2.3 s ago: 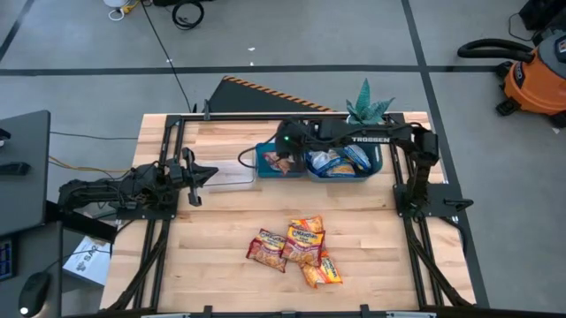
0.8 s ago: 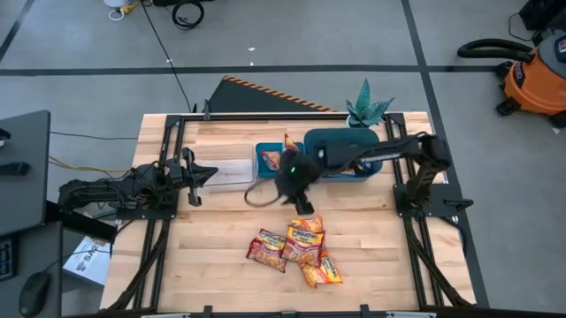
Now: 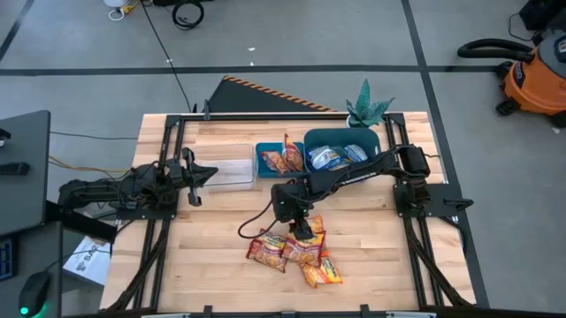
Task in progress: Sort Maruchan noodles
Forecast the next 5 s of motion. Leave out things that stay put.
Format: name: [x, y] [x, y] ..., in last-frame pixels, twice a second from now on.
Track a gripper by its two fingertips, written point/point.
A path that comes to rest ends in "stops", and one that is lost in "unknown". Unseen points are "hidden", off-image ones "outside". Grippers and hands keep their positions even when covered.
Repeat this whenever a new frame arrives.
dark red Maruchan noodle packet: [303, 246] [306, 245] [294, 218] [280, 197] [274, 163] [274, 156] [277, 158] [279, 160] [279, 158] [280, 156] [280, 154]
orange Maruchan noodle packet: [307, 231] [310, 229] [310, 218] [310, 211] stops
robot's right gripper: [291, 234]/[288, 223] [294, 230]/[292, 227] [292, 217]/[292, 216] [279, 192]/[279, 192] [268, 143]/[268, 143] [270, 143]/[270, 143] [271, 142]/[271, 142] [280, 143]/[280, 142] [274, 140]/[274, 140] [278, 140]/[278, 139] [281, 138]/[282, 137]

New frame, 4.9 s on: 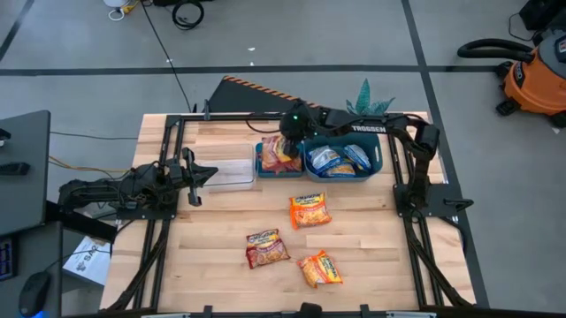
dark red Maruchan noodle packet: [266, 248] [266, 248] [266, 248] [266, 248] [266, 248] [266, 248] [266, 248] [267, 223] [268, 198] [270, 172] [277, 157]
robot's right gripper: [283, 136]/[283, 136] [280, 138]/[281, 134] [271, 172]/[271, 166] [268, 220]/[265, 214] [277, 233]/[275, 227] [280, 236]/[275, 226] [279, 238]/[275, 231] [276, 231]/[276, 231] [273, 197]/[273, 197] [280, 150]/[280, 150] [284, 135]/[284, 134]

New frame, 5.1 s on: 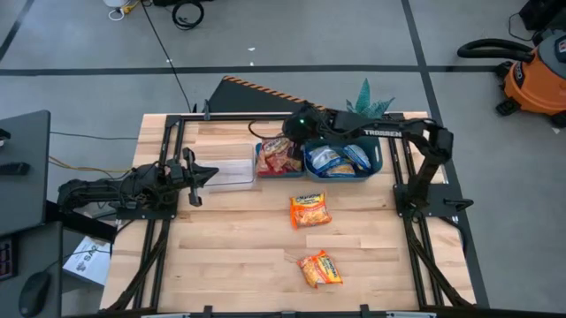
orange Maruchan noodle packet: [310, 210] [310, 210] [310, 210] [310, 210] [310, 210] [310, 210] [310, 210] [309, 210] [309, 210] [309, 210] [280, 206]
robot's right gripper: [284, 135]/[284, 134] [289, 139]/[289, 139] [294, 136]/[295, 134] [272, 138]/[273, 135] [268, 140]/[269, 137] [268, 172]/[267, 169] [282, 205]/[280, 197] [290, 215]/[290, 204] [291, 205]/[293, 194] [291, 202]/[291, 202] [270, 195]/[270, 195]

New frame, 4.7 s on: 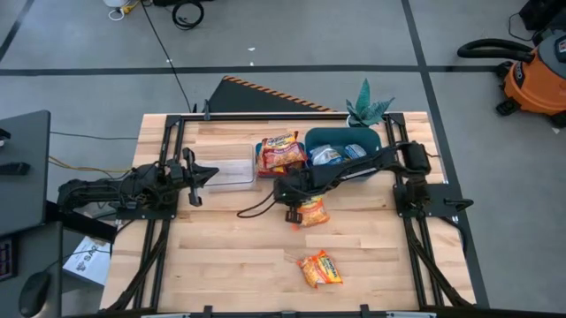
orange Maruchan noodle packet: [309, 210] [261, 204] [248, 189] [243, 174] [238, 166] [238, 156] [242, 160] [246, 165] [222, 170] stops
robot's left gripper: [218, 169]/[218, 170] [218, 169]/[218, 170] [218, 169]/[218, 170] [218, 169]/[219, 170] [218, 169]/[218, 170] [216, 167]/[216, 168] [217, 173]/[217, 174] [218, 174]/[218, 175] [226, 182]/[226, 185] [248, 207]/[247, 210] [268, 229]/[264, 239]
robot's right gripper: [287, 201]/[287, 201] [258, 192]/[258, 192] [238, 165]/[238, 165] [232, 157]/[232, 157] [230, 150]/[230, 150] [233, 143]/[233, 143] [237, 155]/[237, 154] [241, 159]/[240, 151] [270, 170]/[268, 157] [296, 189]/[297, 177] [314, 215]/[314, 204]

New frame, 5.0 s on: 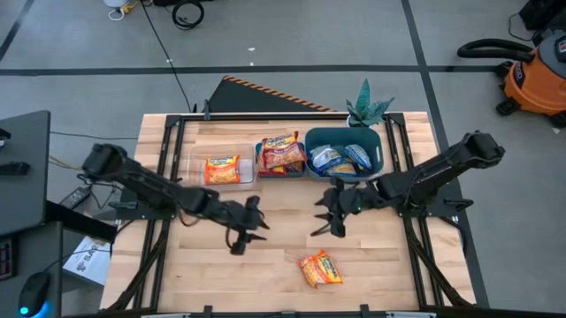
orange Maruchan noodle packet: [320, 269] [320, 269] [321, 269] [323, 269] [324, 269] [324, 269] [319, 268] [285, 225] [267, 202] [249, 178] [231, 155]
robot's left gripper: [268, 229]/[264, 239] [293, 253]/[291, 264] [297, 257]/[296, 267] [301, 259]/[300, 269] [303, 260]/[302, 271] [302, 264]/[302, 268] [303, 263]/[303, 263] [278, 226]/[278, 226] [243, 183]/[243, 183] [220, 157]/[220, 158] [227, 146]/[227, 147]
robot's right gripper: [314, 215]/[314, 204] [321, 234]/[322, 222] [323, 242]/[324, 230] [319, 244]/[320, 232] [320, 248]/[320, 237] [319, 248]/[320, 236] [319, 246]/[320, 234] stops

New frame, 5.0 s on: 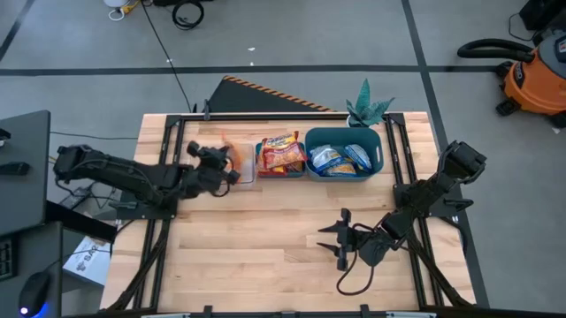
orange Maruchan noodle packet: [231, 155] [233, 161] [234, 168] stops
robot's left gripper: [227, 146]/[227, 147] [236, 159]/[236, 159] [221, 170]/[226, 175] [215, 168]/[221, 175] [223, 179]/[224, 184] [217, 180]/[217, 182] [216, 186]/[216, 187] stops
robot's right gripper: [317, 244]/[318, 232] [317, 244]/[318, 232] [319, 245]/[320, 233] [333, 225]/[333, 219] [347, 202]/[346, 199] [355, 191]/[355, 188] stops

